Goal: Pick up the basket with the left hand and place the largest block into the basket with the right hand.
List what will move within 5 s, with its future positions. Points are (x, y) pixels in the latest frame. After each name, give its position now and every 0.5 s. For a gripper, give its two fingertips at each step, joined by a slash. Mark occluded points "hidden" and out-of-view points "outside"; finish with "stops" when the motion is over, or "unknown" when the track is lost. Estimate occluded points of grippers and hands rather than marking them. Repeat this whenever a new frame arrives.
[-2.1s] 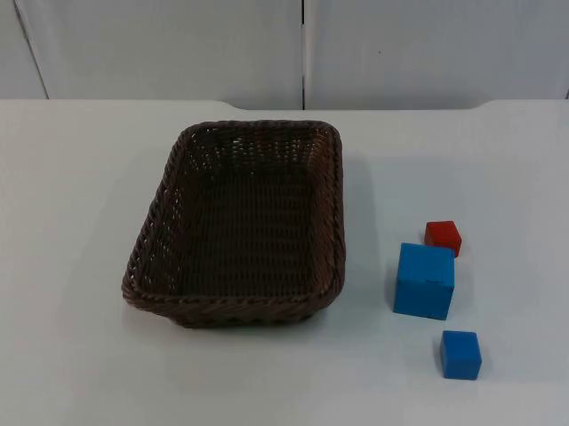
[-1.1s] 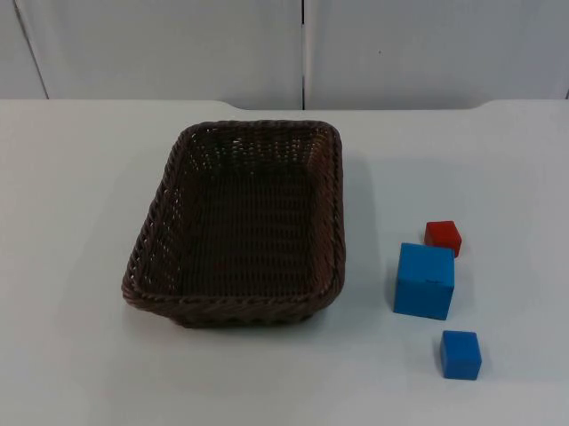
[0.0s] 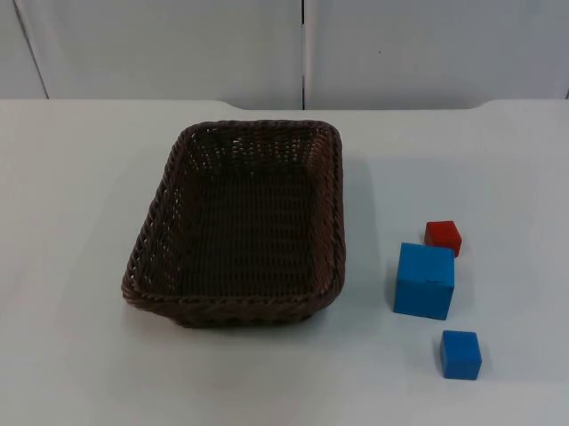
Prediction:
dark brown wicker basket: (240, 224) (240, 224) (240, 224) (240, 224) (240, 224) (240, 224) (240, 224) (240, 224) (233, 225) (232, 206) (226, 139)
robot's left gripper: outside outside outside (18, 35)/(108, 25) (75, 118)/(150, 109) (117, 189)/(184, 182) (145, 230)/(208, 225) (148, 231)/(206, 227) (178, 233)/(187, 231) (175, 197)/(185, 195) (169, 123)/(180, 120)

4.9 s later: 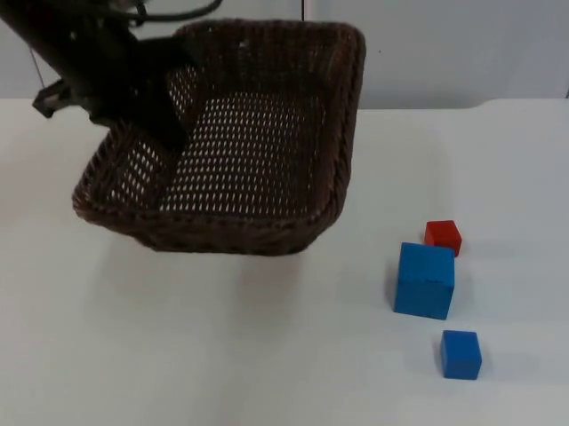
dark brown wicker basket: (230, 140) (210, 135) (146, 185) (137, 242) stops
robot's left gripper: (171, 135)/(182, 132) (149, 139)/(161, 135) (78, 195)/(90, 190) (63, 250)/(76, 245) (64, 246)/(77, 241) stops
robot's right gripper: outside outside outside outside outside outside outside outside outside outside (515, 220)/outside

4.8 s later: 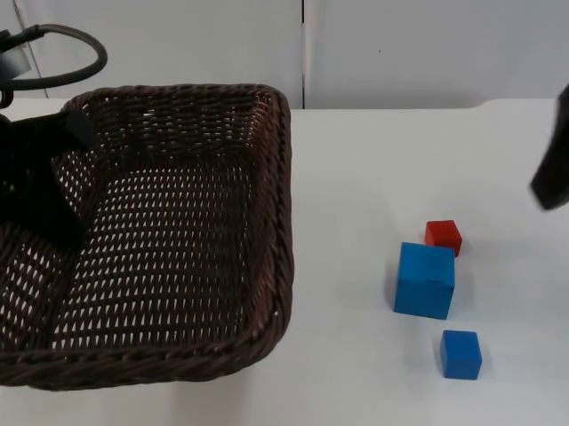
large blue cube: (424, 280) (424, 280) (424, 280) (424, 280) (425, 280) (428, 280) (433, 259) (460, 192) (504, 127) (518, 111) (482, 101)
robot's right gripper: (561, 202)/outside (478, 223)/outside (416, 246)/(507, 260) (392, 276)/(477, 297) (382, 284)/(464, 306) (398, 289)/(446, 302) (398, 283)/(446, 294) (421, 207)/(471, 208) (494, 128)/(547, 120) (505, 129)/(557, 119) (473, 110)/(523, 104)

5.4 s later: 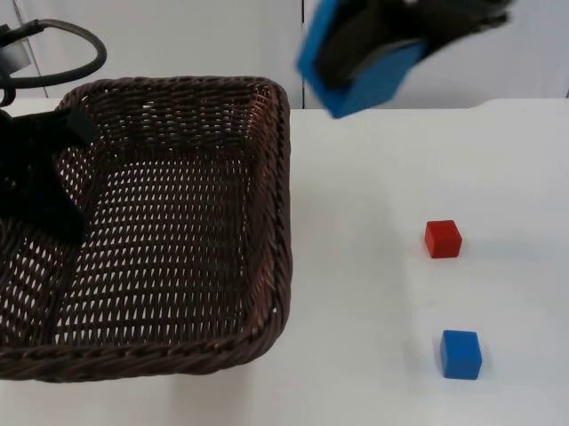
dark brown wicker basket: (132, 231) (132, 231) (132, 232) (132, 234) (132, 236) (132, 234) (132, 233) (132, 231) (160, 231) (187, 231) (213, 235)
large blue cube: (360, 51) (241, 92) (215, 117) (214, 139) (212, 160) (211, 156) (210, 153) (210, 150) (230, 157) (250, 163) (270, 173)
robot's left gripper: (65, 237)/(77, 232) (65, 237)/(77, 232) (65, 237)/(77, 232) (65, 236)/(77, 232) (64, 239)/(77, 235) (63, 239)/(76, 235) (62, 239)/(75, 235) (66, 235)/(79, 231) (66, 233)/(79, 230) (97, 247)/(108, 244) (164, 238)/(174, 236)
robot's right gripper: (317, 77)/(367, 68) (190, 105)/(241, 91) (202, 128)/(246, 107) (194, 155)/(236, 134) (182, 162)/(236, 136) (244, 104)/(298, 72) (298, 18)/outside (372, 50)/(435, 21) (378, 47)/(441, 18) (379, 69)/(441, 41) (382, 74)/(444, 45)

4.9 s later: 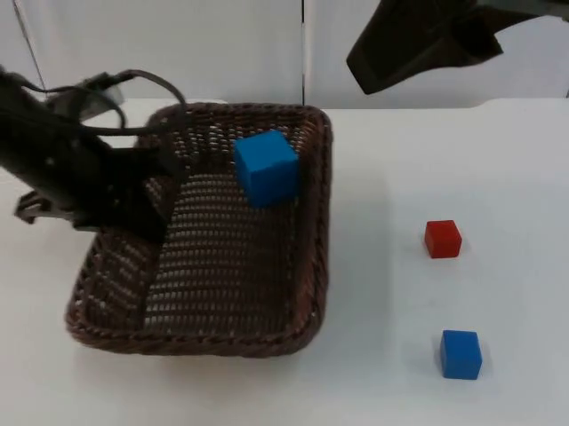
dark brown wicker basket: (209, 232) (231, 250) (235, 252) stops
large blue cube: (267, 169) (283, 191) (286, 196) stops
robot's left gripper: (153, 237)/(163, 234) (176, 256)/(186, 253) (176, 256)/(191, 251) (158, 255)/(209, 237) (131, 125)/(187, 111) (98, 16)/outside outside outside outside outside outside
robot's right gripper: (380, 70)/(442, 42) (384, 78)/(447, 50) (384, 78)/(447, 50) (393, 64)/(456, 36) outside outside outside outside outside outside outside

